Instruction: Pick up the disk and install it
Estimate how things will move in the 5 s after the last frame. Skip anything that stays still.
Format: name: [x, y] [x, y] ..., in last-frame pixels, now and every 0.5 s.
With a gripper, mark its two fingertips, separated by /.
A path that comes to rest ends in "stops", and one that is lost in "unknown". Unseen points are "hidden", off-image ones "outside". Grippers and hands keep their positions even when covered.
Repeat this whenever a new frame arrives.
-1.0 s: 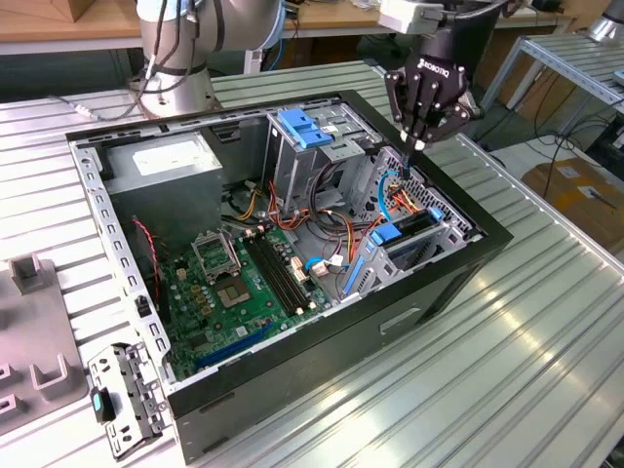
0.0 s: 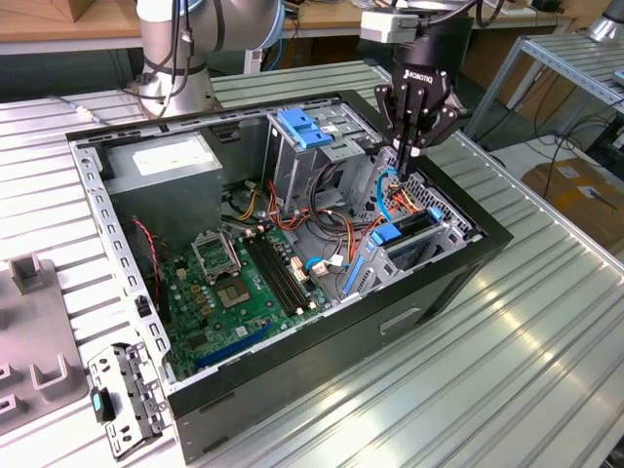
gripper: [403, 168]/[412, 172] [407, 170]/[410, 172] [411, 176]/[414, 178] [412, 186]/[415, 188] [409, 190]/[412, 192] [409, 192]/[412, 194] [407, 195]/[411, 197] [411, 199]/[415, 202] stops

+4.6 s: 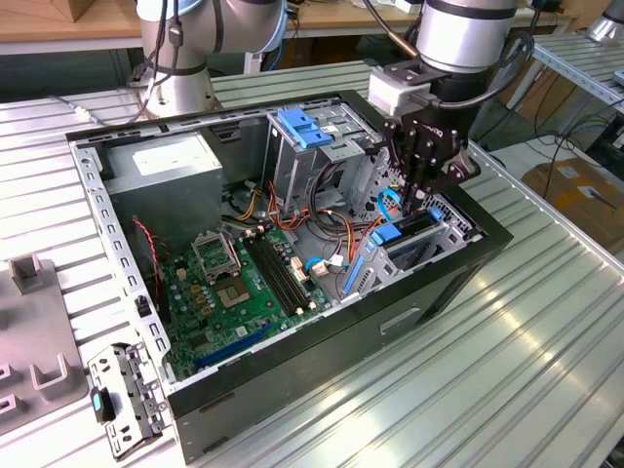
gripper: [411, 203]/[415, 206] [412, 204]/[415, 207] [413, 206]/[416, 209] [414, 208]/[417, 211] [413, 208]/[416, 212] [413, 210]/[416, 213] [412, 212]/[415, 215] [411, 215]/[414, 219] [412, 214]/[415, 218] [416, 202]/[423, 209] [420, 204]/[420, 205]

